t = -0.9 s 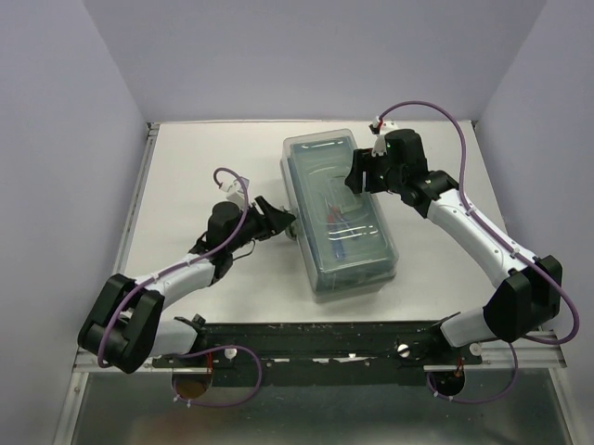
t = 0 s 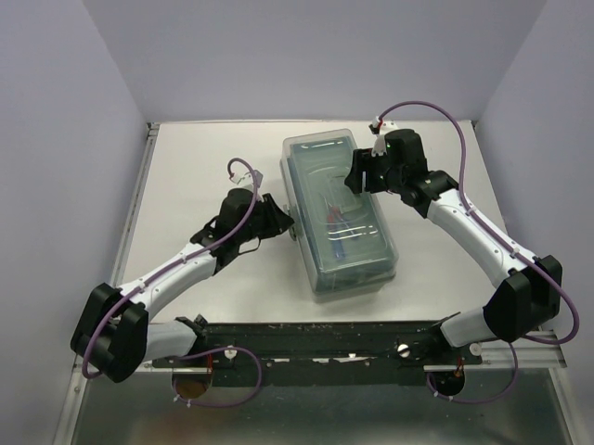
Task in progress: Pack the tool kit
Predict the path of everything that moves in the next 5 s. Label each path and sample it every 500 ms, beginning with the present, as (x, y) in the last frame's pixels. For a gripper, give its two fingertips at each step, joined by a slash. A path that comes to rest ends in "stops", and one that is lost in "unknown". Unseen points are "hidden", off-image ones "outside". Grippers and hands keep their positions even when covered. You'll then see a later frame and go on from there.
robot's left gripper: (287, 222)/(293, 220) (287, 223)/(290, 222) (289, 222)/(292, 222) (288, 222)/(291, 222) (287, 222)/(290, 221) (286, 220)/(288, 220) (288, 218)/(290, 218) (292, 215)/(293, 215) (283, 206)/(294, 206) (257, 225)/(278, 220) (265, 234)/(282, 230)

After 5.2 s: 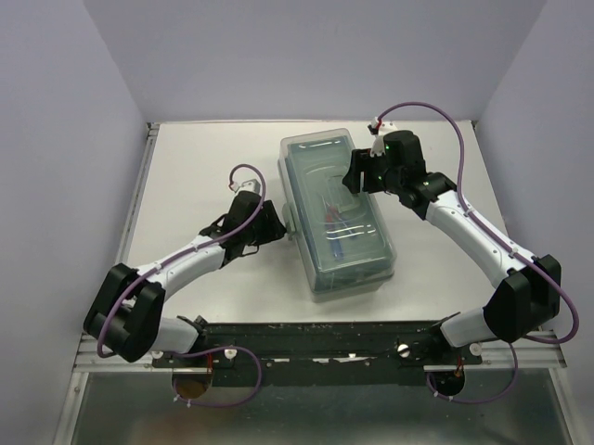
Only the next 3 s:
robot's left gripper: (269, 233)/(285, 229) (276, 233)/(289, 230) (280, 231)/(292, 229) (277, 230)/(292, 227) (248, 207)/(276, 202) (205, 199)/(233, 191) (181, 183)/(213, 178)
robot's right gripper: (344, 181)/(365, 177) (344, 181)/(365, 177) (344, 181)/(364, 177) (345, 180)/(366, 176) (348, 185)/(374, 181) (397, 172)/(425, 176) (427, 183)/(457, 188)

